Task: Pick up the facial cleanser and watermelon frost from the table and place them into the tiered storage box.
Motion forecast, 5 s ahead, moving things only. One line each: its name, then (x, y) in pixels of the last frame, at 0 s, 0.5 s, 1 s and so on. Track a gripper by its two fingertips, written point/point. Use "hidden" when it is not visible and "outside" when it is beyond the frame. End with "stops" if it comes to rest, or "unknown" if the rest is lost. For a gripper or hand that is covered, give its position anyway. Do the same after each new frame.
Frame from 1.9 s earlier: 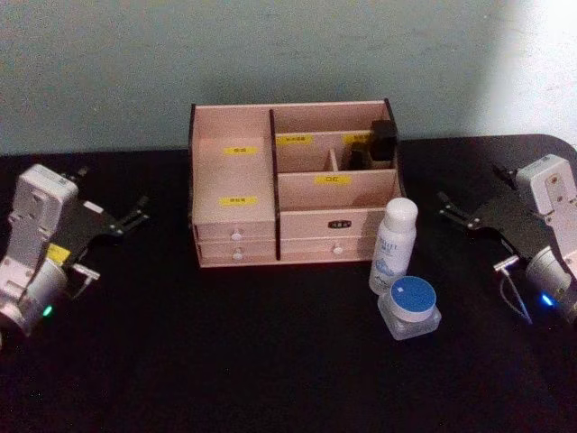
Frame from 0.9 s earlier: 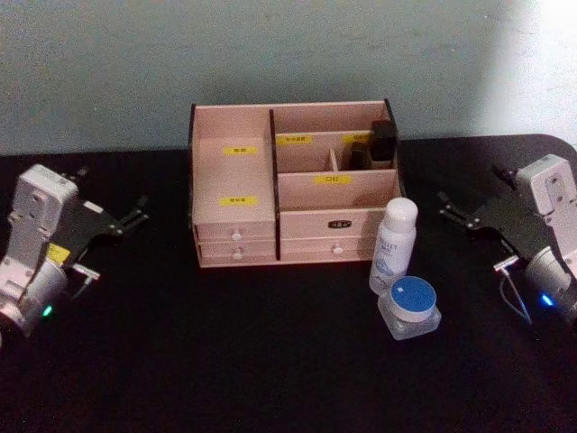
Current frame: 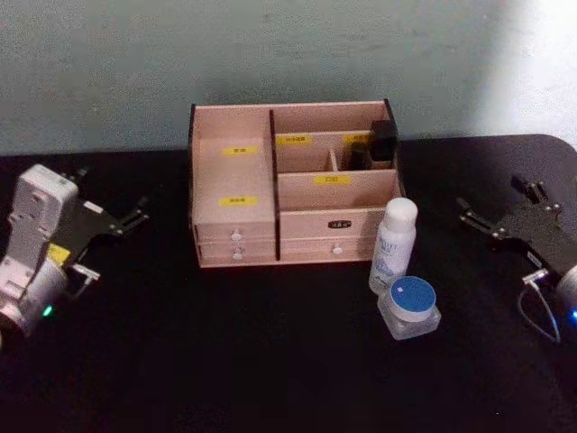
robot's right gripper: (463, 201)/(516, 176) (454, 239)/(504, 209) (427, 268)/(472, 233) (402, 273)/(443, 236) (388, 264)/(427, 227) (376, 257)/(413, 221) (368, 255)/(404, 217) (367, 254)/(403, 218) (369, 254)/(405, 218) (369, 253)/(404, 219) (375, 245)/(396, 224)

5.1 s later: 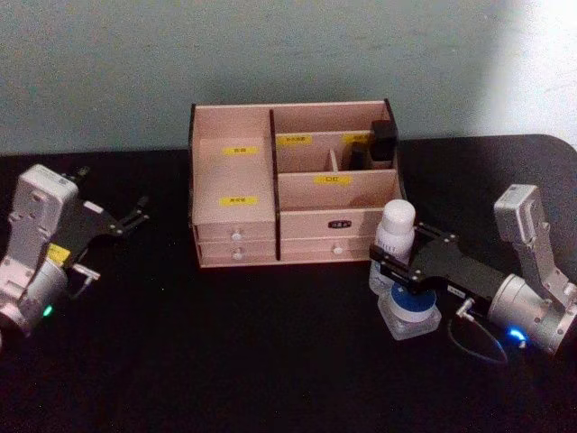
white spray bottle: (391, 248) (391, 248) (394, 239) (389, 219) (384, 193) (372, 162) (356, 139) (342, 120) (330, 114) (323, 111) (320, 112)
robot's right gripper: (375, 245)/(396, 224) (375, 245)/(396, 224) (378, 235)/(399, 214) (373, 219)/(394, 197) (369, 192)/(389, 169) (355, 159)/(375, 134) (337, 135)/(357, 112) (324, 117)/(344, 95) (313, 113)/(333, 90) (307, 108)/(327, 87) (303, 111)/(323, 91)

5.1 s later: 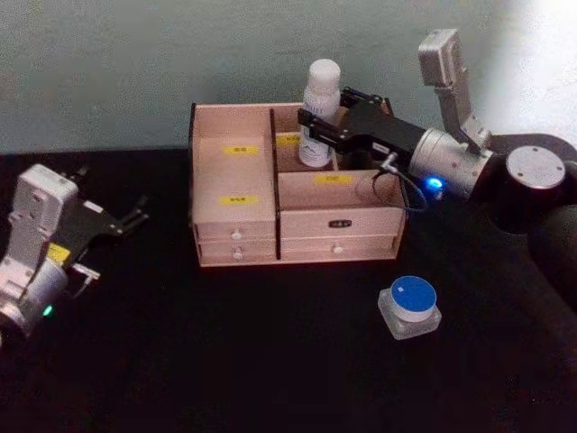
white spray bottle: (319, 113) (317, 117) (316, 122) (316, 124) (315, 132) (314, 144) stops
robot's right gripper: (303, 111)/(323, 91) (302, 115)/(322, 95) (299, 121)/(318, 102) (299, 122)/(319, 103) (299, 122)/(319, 103) (295, 127)/(324, 98) (294, 129)/(326, 97) (301, 122)/(336, 87) (334, 129)/(372, 89) (372, 183)/(408, 140) (393, 235)/(425, 191)

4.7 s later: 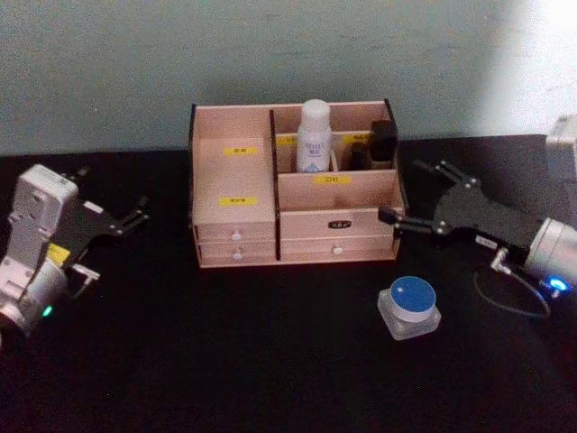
robot's right gripper: (382, 206)/(416, 164) (398, 253)/(428, 208) (406, 282)/(435, 236) (412, 304)/(441, 261) (407, 310)/(435, 269) (402, 310)/(430, 270) (400, 312)/(427, 271) stops

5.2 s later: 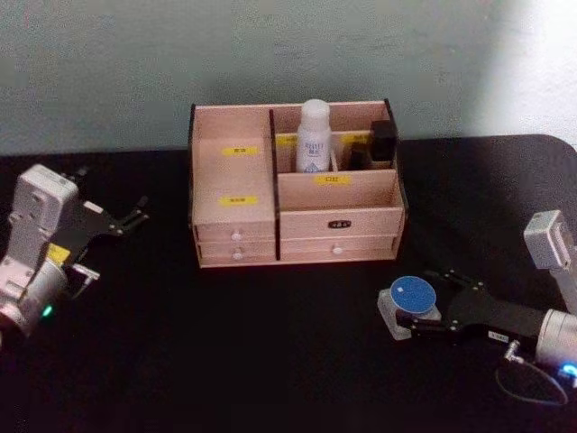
clear jar with blue lid: (409, 308) (409, 308) (408, 306) (408, 305) (402, 303) (388, 294) (359, 273) (327, 249) (296, 225) (274, 201) (257, 189)
robot's right gripper: (399, 313)/(427, 275) (400, 312)/(427, 275) (402, 307)/(422, 279) (402, 307)/(422, 279) (396, 305)/(416, 276) (383, 298)/(400, 266) (357, 278)/(371, 242) (321, 254)/(333, 216) (291, 228)/(304, 193) (268, 204)/(282, 169) (246, 192)/(260, 158)

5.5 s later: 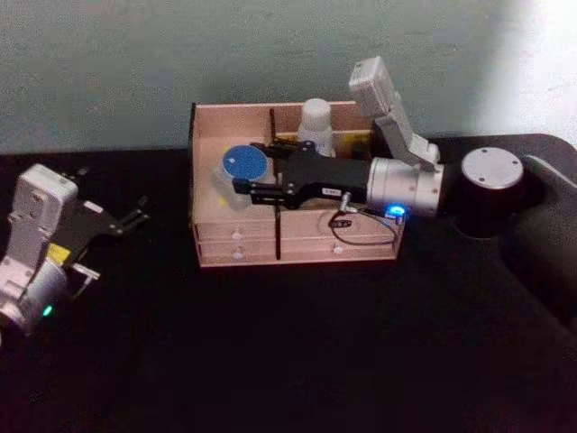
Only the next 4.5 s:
robot's right gripper: (236, 180)/(252, 148) (232, 177)/(247, 147) (230, 179)/(246, 149) (230, 181)/(247, 152) (231, 183)/(247, 154) (232, 182)/(248, 154) (230, 186)/(250, 152) (229, 189)/(252, 149) (228, 186)/(251, 145) (258, 188)/(281, 140)

